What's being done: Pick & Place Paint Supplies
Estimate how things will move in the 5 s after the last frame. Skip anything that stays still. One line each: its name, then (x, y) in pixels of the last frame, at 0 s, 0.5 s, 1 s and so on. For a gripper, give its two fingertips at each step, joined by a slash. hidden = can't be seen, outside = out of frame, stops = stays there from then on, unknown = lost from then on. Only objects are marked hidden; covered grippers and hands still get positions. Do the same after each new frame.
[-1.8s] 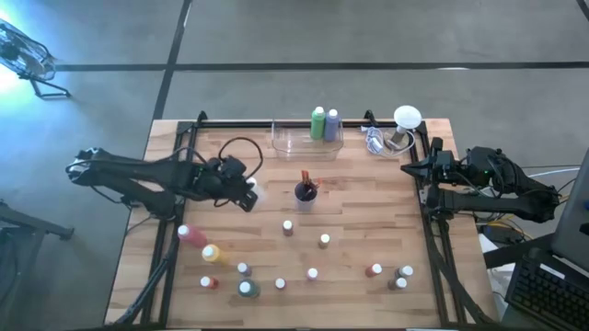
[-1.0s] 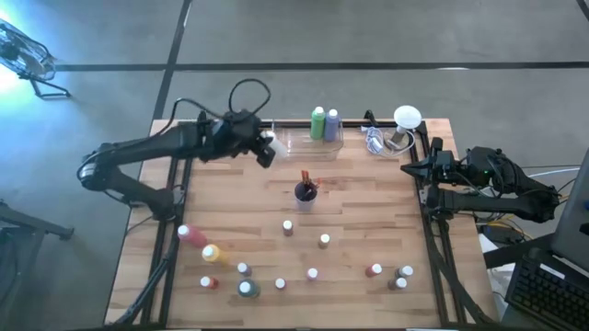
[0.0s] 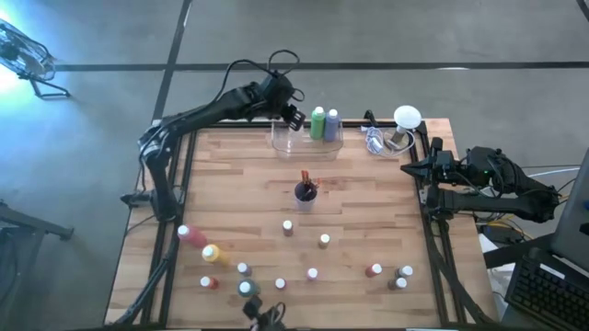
robot's left gripper: (291, 104)/(296, 108) (298, 104)/(303, 108) (301, 107)/(306, 111) (303, 104)/(310, 110) (300, 91)/(308, 98) (296, 103)/(302, 110) (271, 142)/(277, 149) (236, 177)/(244, 182) (221, 188)/(228, 191) (220, 201)/(226, 206) (220, 223)/(225, 229)

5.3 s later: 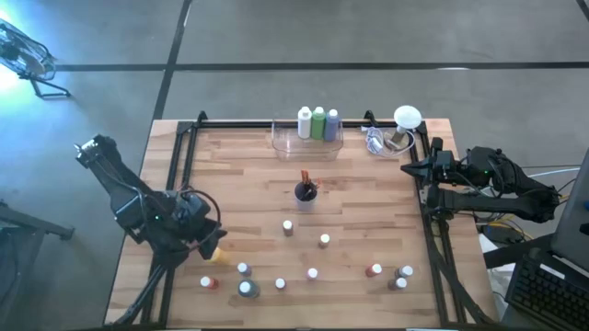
robot's left gripper: (219, 228)/(224, 235) (217, 230)/(222, 237) (200, 239)/(206, 245) (207, 222)/(213, 229) (246, 209)/(250, 219) (272, 207)/(275, 218) (282, 209)/(284, 220) (285, 216)/(286, 226) (287, 222)/(289, 232) (290, 222)/(291, 232) (293, 225)/(294, 235)

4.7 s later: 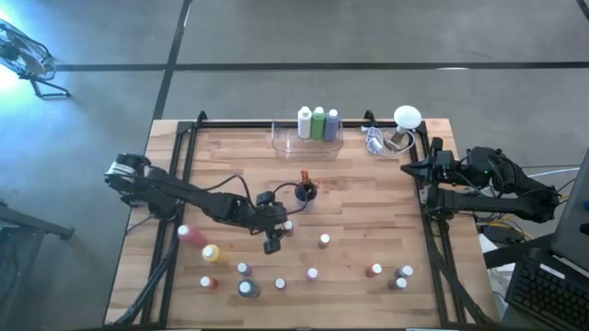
small brown paint bottle: (288, 228) (289, 229) (289, 230) (288, 226) (285, 203) (280, 161) (281, 128) (288, 124) (290, 126) stops
robot's left gripper: (292, 224)/(292, 234) (293, 225)/(294, 235) (293, 226)/(294, 233) (294, 225)/(294, 232) (286, 199)/(288, 206) (276, 148)/(282, 154) (279, 120)/(284, 123) (287, 116)/(292, 119) (290, 116)/(294, 119) (292, 117)/(296, 120) (294, 118)/(299, 122)

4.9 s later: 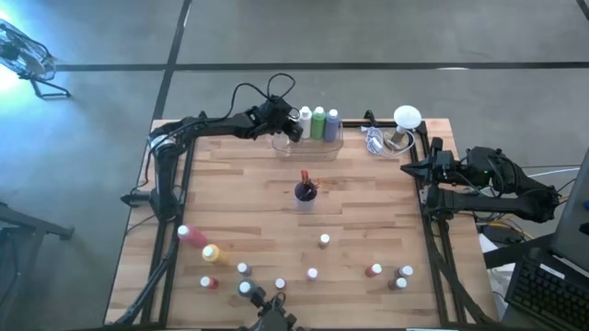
robot's left gripper: (294, 118)/(298, 121) (293, 117)/(300, 122) (287, 105)/(294, 111) (289, 124)/(294, 133) (291, 185)/(292, 198) (307, 218)/(307, 231) (296, 247)/(293, 259) (278, 283)/(273, 296) (280, 284)/(275, 296) (283, 277)/(279, 292) (283, 275)/(279, 293)

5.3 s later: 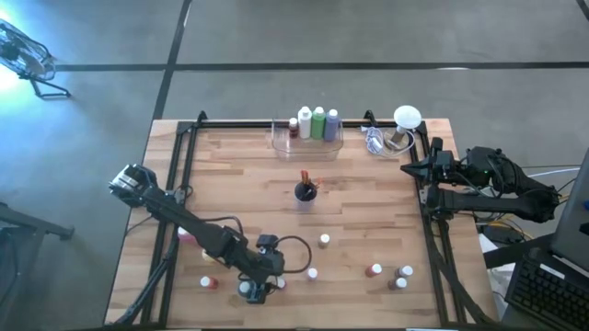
small maroon paint bottle: (281, 284) (281, 284) (281, 284) (279, 277) (278, 269) (277, 262) hidden hidden (281, 128) stops
robot's left gripper: (284, 276)/(280, 294) (285, 280)/(281, 297) (285, 282)/(281, 296) (285, 285)/(283, 293) (287, 283)/(284, 292) (284, 255)/(283, 263) (276, 197)/(278, 205) (279, 143)/(284, 149) (279, 119)/(285, 123) stops

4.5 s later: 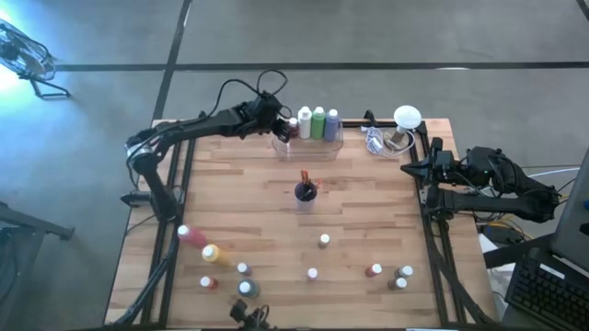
robot's left gripper: (281, 116)/(286, 119) (283, 117)/(288, 120) (284, 117)/(289, 120) (284, 117)/(291, 121) (283, 109)/(290, 114) (266, 107)/(272, 113) (251, 160)/(251, 171) (226, 244)/(223, 256) (206, 286)/(205, 295) (195, 289)/(200, 296) (185, 279)/(198, 289)

